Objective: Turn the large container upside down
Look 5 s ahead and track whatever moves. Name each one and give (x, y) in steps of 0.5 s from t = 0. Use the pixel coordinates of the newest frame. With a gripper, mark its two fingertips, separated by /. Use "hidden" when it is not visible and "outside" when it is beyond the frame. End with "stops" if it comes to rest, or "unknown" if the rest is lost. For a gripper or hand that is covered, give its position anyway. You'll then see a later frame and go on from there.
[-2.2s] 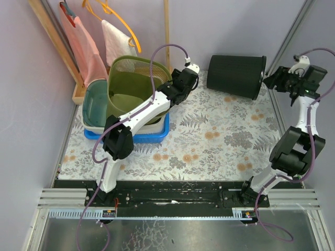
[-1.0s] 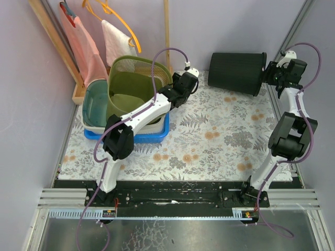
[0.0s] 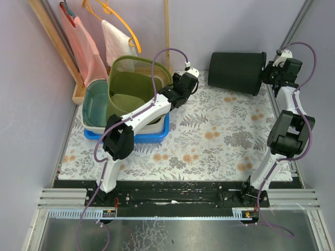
large black bin: (237, 73) (231, 76) (226, 85) (222, 96) (225, 104) (227, 111) (237, 118) (234, 116) (233, 116) (231, 121) (231, 122)
olive green basket: (138, 90) (134, 90) (130, 89) (128, 89) (128, 89) (129, 90) (128, 90) (127, 90) (123, 92) (118, 95) (116, 97)
teal tub: (116, 104) (113, 104) (110, 104) (109, 104) (109, 104) (109, 104) (109, 104) (108, 105) (106, 106) (104, 108) (103, 110)
white tub: (124, 107) (120, 107) (117, 108) (116, 108) (116, 108) (116, 108) (115, 108) (113, 109) (112, 111) (110, 113) (108, 115)
blue tub: (127, 116) (124, 116) (121, 117) (120, 118) (120, 118) (120, 118) (119, 118) (118, 118) (116, 119) (114, 121) (113, 122)
robot's left gripper: (169, 88)/(178, 93) (164, 91)/(173, 96) (158, 86)/(168, 90) (165, 83)/(175, 86) (164, 86)/(167, 88) (169, 93)/(178, 98) (162, 104)/(170, 109) (161, 101)/(169, 106) (159, 105)/(168, 110) (161, 114)/(171, 121) (165, 121)/(176, 128)
robot's right gripper: (260, 74)/(262, 74) (245, 81)/(247, 81) (246, 81)/(246, 82) (246, 89)/(245, 90) (247, 101)/(247, 101) (249, 98)/(249, 99) (253, 94)/(253, 94) (254, 93)/(253, 93) (258, 97)/(259, 97) (257, 102)/(259, 102) (258, 104)/(264, 102)

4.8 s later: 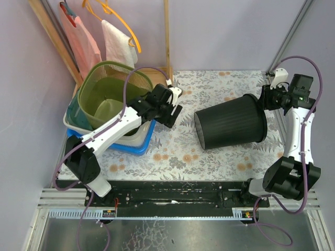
large black bin: (231, 122) (231, 122) (231, 122) (231, 121) (231, 120) (230, 119) (230, 119) (230, 119) (231, 118) (231, 116) (234, 115)
robot's left gripper: (161, 116)/(173, 123) (169, 126)/(179, 133) (173, 124)/(182, 131) (179, 121)/(189, 128) (184, 108)/(195, 114) (170, 120)/(185, 124) (184, 116)/(197, 113) (192, 118)/(205, 115) (197, 117)/(211, 114) (199, 106)/(213, 101) (209, 92)/(224, 88)
robot's right gripper: (258, 103)/(263, 102) (257, 103)/(263, 102) (256, 103)/(260, 102) (255, 104)/(258, 102) (254, 102)/(257, 101) (253, 101)/(257, 100) (253, 101)/(257, 100) (253, 101)/(257, 100) (253, 101)/(257, 100) (254, 101)/(258, 99) (256, 102)/(260, 100)

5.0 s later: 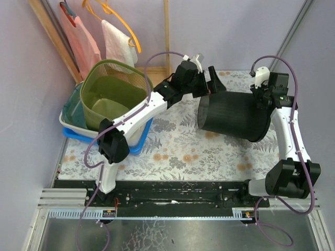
large black bin: (234, 115) (234, 117) (233, 119) (233, 110) (232, 99) (229, 87) (225, 75) (224, 72) (224, 72) (224, 72) (232, 72)
robot's left gripper: (210, 92)/(225, 88) (230, 95)/(247, 95) (194, 93)/(209, 92) (191, 99)/(206, 98) (192, 99)/(207, 97) (189, 98)/(204, 97) (186, 98)/(201, 96) (185, 101)/(200, 99) (183, 99)/(197, 97) stops
robot's right gripper: (256, 102)/(260, 101) (249, 108)/(255, 107) (241, 107)/(257, 102) (238, 81)/(258, 75) (249, 101)/(269, 95) (251, 80)/(271, 74) (262, 76)/(278, 76) (254, 59)/(269, 58) (247, 56)/(254, 55) (250, 57)/(250, 57) (257, 61)/(257, 61)

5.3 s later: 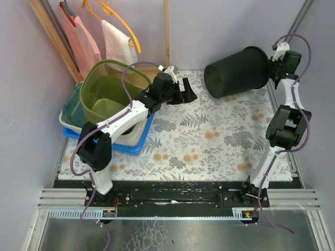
large black bin: (237, 72) (244, 79) (246, 80) (248, 83) (244, 82) (232, 80) (220, 75) (218, 71) (218, 71) (219, 71) (229, 71)
robot's right gripper: (271, 69)/(271, 69) (269, 87)/(271, 87) (277, 54)/(286, 51) (270, 63)/(277, 61) (272, 64)/(275, 63) (260, 79)/(261, 79) (251, 90)/(252, 90) (241, 72)/(249, 70) (243, 60)/(247, 59) (244, 58)/(246, 58) (263, 63)/(266, 63)

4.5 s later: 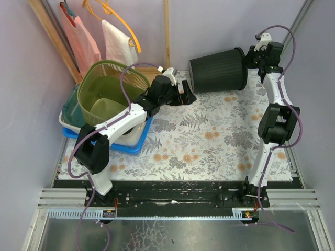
large black bin: (219, 71) (230, 71) (230, 72) (222, 80) (225, 88) (222, 94) (220, 98) (221, 98) (222, 97) (224, 94) (225, 92)
robot's left gripper: (180, 99)/(194, 98) (179, 98)/(194, 97) (179, 99)/(194, 97) (175, 97)/(190, 95) (174, 96)/(189, 95) (173, 95)/(188, 94) (171, 94)/(186, 93) (167, 94)/(182, 91) (165, 95)/(180, 91) stops
robot's right gripper: (245, 58)/(247, 58) (264, 63)/(266, 63) (255, 68)/(257, 68) (232, 91)/(234, 91) (239, 89)/(239, 90) (236, 88)/(236, 88) (225, 97)/(226, 98) (237, 112)/(238, 112) (245, 109)/(258, 108) (252, 83)/(264, 85) (249, 76)/(255, 76)

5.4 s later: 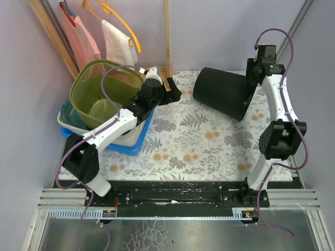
large black bin: (225, 93) (229, 101) (238, 109) (241, 121) (241, 132) (241, 136) (241, 132) (242, 122) (249, 112) (256, 106) (254, 102)
olive green basket: (107, 96) (107, 96) (107, 96) (110, 96) (112, 96) (112, 96) (114, 95) (117, 96) (117, 98) (120, 98) (120, 98)
robot's left gripper: (163, 96)/(179, 92) (163, 96)/(179, 92) (163, 96)/(179, 92) (165, 97)/(181, 94) (171, 100)/(187, 98) (170, 98)/(186, 99) (173, 113)/(189, 115) (182, 119)/(197, 121) (194, 118)/(209, 120) (205, 113)/(221, 115) (201, 113)/(217, 115)
robot's right gripper: (249, 79)/(259, 79) (256, 83)/(259, 83) (263, 86)/(263, 86) (269, 95)/(270, 95) (262, 79)/(269, 79) (275, 89)/(293, 86) (273, 127)/(291, 125) (266, 115)/(283, 113) (284, 100)/(292, 100) (299, 107)/(303, 108) (275, 134)/(279, 135)

